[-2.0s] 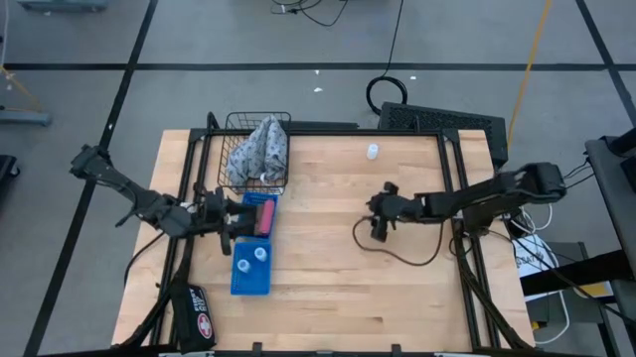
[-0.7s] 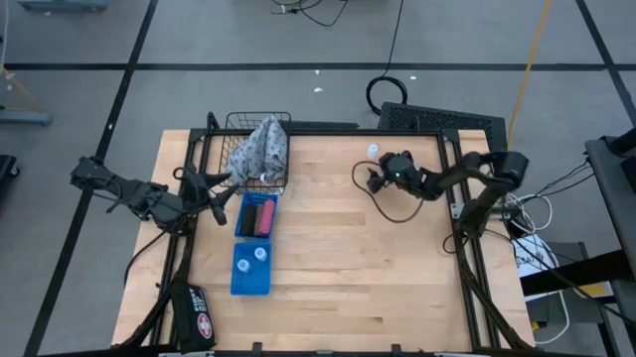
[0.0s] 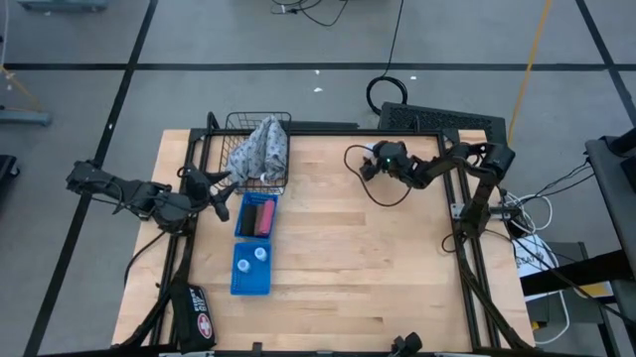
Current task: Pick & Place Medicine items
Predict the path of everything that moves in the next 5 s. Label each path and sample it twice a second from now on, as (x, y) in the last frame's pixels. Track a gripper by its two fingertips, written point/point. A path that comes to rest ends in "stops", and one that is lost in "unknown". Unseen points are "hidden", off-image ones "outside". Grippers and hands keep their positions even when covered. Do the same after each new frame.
small white medicine bottle: (373, 152) (364, 170) (356, 189) (348, 209) (341, 232) (341, 235) (341, 235) (341, 235) (322, 243) (290, 256) (258, 270)
robot's left gripper: (233, 173)/(240, 182) (234, 171)/(242, 180) (239, 174)/(248, 182) (262, 188)/(269, 195) (303, 209)/(308, 223) (343, 224)/(343, 245) (342, 221)/(344, 239) (345, 228)/(345, 239) (337, 227)/(336, 236) (297, 239)/(299, 248) (262, 265)/(264, 275)
robot's right gripper: (363, 157)/(375, 149) (365, 153)/(373, 148) (362, 163)/(366, 157) (345, 217)/(346, 210) (339, 237)/(339, 230) stops

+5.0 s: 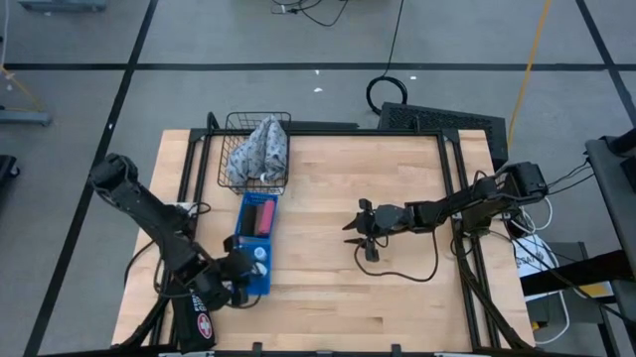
robot's left gripper: (262, 265)/(264, 275) (260, 265)/(262, 274) (261, 263)/(264, 272) (261, 261)/(264, 275) (255, 239)/(256, 254) (235, 192)/(235, 209) (236, 192)/(235, 208) (242, 195)/(241, 210) (245, 199)/(244, 214) stops
robot's right gripper: (343, 240)/(342, 230) (341, 239)/(340, 229) (342, 239)/(341, 229) (342, 240)/(341, 229) (342, 240)/(341, 229) (341, 239)/(340, 228) (352, 215)/(351, 205) (387, 205)/(385, 194) (396, 204)/(395, 194) (399, 223)/(395, 213) (401, 228)/(398, 217)

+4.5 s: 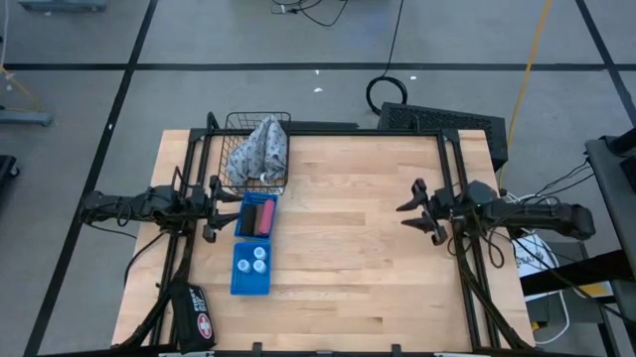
robot's right gripper: (399, 223)/(395, 213) (401, 228)/(398, 217) (397, 211)/(397, 201) stops

